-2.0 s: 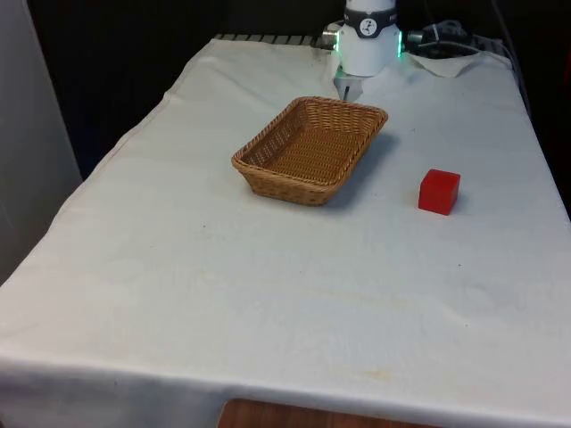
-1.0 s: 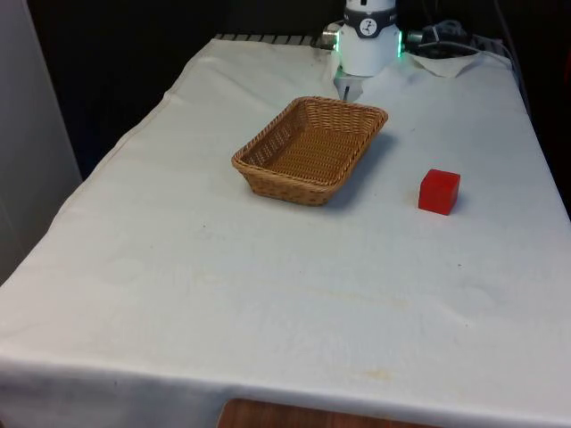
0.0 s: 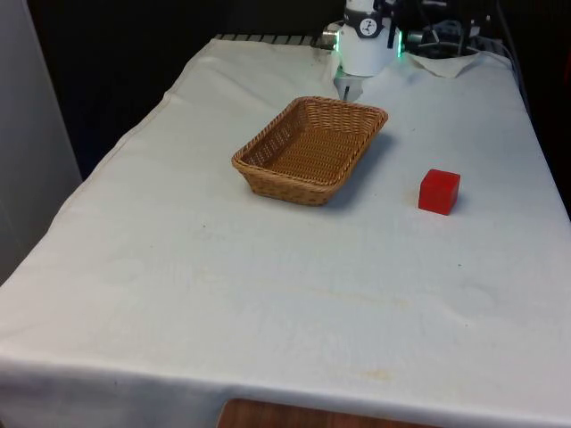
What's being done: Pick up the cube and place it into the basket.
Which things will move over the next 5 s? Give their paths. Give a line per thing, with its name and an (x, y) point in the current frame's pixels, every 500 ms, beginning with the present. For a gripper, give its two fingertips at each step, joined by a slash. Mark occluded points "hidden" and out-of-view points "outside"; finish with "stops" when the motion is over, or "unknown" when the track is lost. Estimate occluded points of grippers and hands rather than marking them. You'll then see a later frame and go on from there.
red cube: (439, 192) (439, 192) (439, 192) (439, 192) (439, 192) (439, 192) (436, 192) (435, 192) (428, 177) (415, 152) (401, 126)
black two-finger gripper: (390, 47)/(460, 54) (399, 79)/(468, 85) (408, 110)/(476, 115) (412, 134)/(478, 140) (412, 154)/(476, 162) (410, 174)/(471, 185) (415, 189)/(456, 199) (417, 192)/(452, 201) (408, 177)/(444, 186) (395, 151)/(431, 161) (381, 124)/(418, 135)

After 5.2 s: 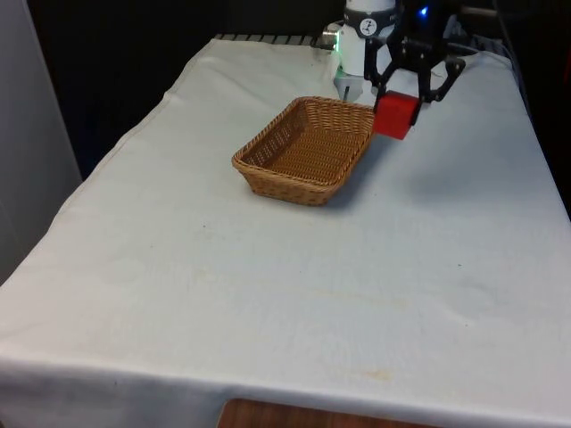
red cube: (395, 115) (379, 97) (363, 79) (341, 79) (318, 86) (305, 101) (294, 118) (305, 133) (304, 147) stops
black two-finger gripper: (376, 113)/(412, 125) (359, 95)/(396, 107) (343, 76)/(379, 89) (323, 76)/(357, 89) (300, 84)/(334, 95) (288, 99)/(321, 109) (278, 116)/(311, 125) (290, 131)/(321, 140) (289, 144)/(319, 153) (279, 140)/(329, 151) (279, 123)/(330, 134)

